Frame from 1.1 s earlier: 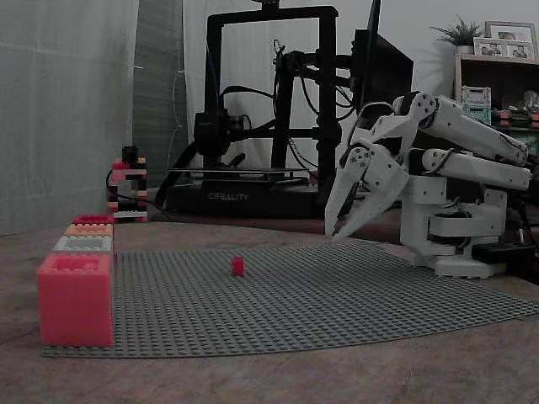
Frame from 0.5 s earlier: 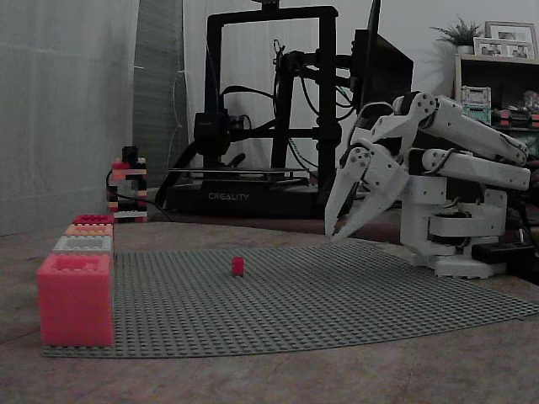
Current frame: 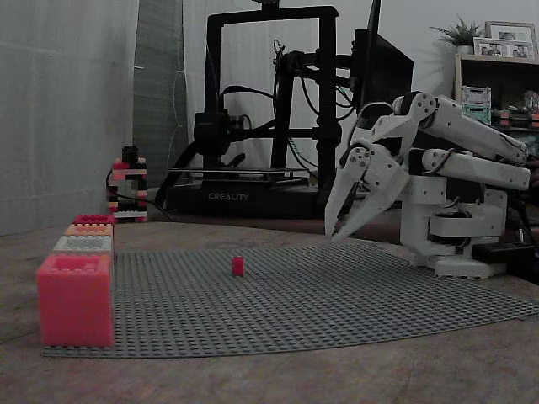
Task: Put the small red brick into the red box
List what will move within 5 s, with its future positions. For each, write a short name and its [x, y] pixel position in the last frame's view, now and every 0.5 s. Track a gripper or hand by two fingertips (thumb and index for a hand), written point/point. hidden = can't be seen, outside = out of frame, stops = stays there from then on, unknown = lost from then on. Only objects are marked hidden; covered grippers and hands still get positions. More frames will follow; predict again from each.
small red brick: [237, 266] [237, 266] [237, 266] [237, 266] [239, 266] [244, 267] [243, 266] [245, 266] [239, 256] [219, 244] [176, 227]
human hand: outside outside outside [513, 130]/[507, 137] [507, 128]/[502, 135] [504, 128]/[499, 135] [504, 128]/[499, 135] [504, 128]/[499, 135] [505, 128]/[500, 135] [504, 128]/[498, 135] [499, 130]/[494, 136]
gripper: [333, 239]/[333, 239] [333, 239]/[333, 239] [307, 218]/[307, 218] [279, 221]/[254, 217] [267, 249]/[241, 247] [254, 264]/[231, 262] [250, 268]/[228, 266] [251, 268]/[239, 267] [252, 265]/[247, 264] [217, 232]/[213, 230] [137, 178]/[134, 174]

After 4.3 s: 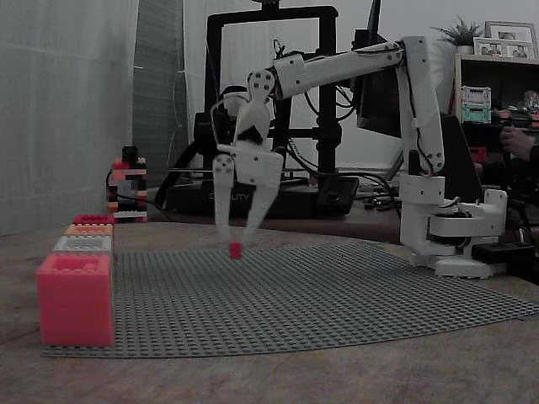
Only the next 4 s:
small red brick: [236, 251] [193, 234] [150, 217] [107, 200] hidden hidden hidden hidden hidden
human hand: [505, 128]/[500, 135] [501, 129]/[495, 136] [497, 130]/[491, 137] [493, 131]/[486, 138] [494, 130]/[486, 137] outside outside outside outside
gripper: [238, 248]/[233, 248] [166, 194]/[162, 191] [115, 179]/[113, 176] [110, 200]/[107, 197] [110, 208]/[101, 197] [147, 167]/[147, 167] [307, 229]/[307, 229] [333, 241]/[333, 241] [333, 240]/[333, 240]

